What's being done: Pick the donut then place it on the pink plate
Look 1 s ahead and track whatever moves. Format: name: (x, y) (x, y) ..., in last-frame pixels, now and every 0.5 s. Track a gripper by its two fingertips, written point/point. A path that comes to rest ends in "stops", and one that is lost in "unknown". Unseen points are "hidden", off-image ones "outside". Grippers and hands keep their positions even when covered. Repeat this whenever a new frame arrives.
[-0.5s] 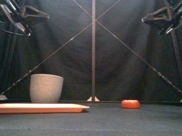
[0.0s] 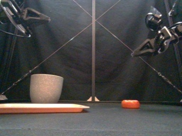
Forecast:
left gripper: (50, 19)/(49, 20) (50, 21)/(49, 22) (49, 24)/(48, 25)
right gripper: (132, 55)/(133, 55) (130, 70)/(129, 66) (130, 90)/(128, 86)

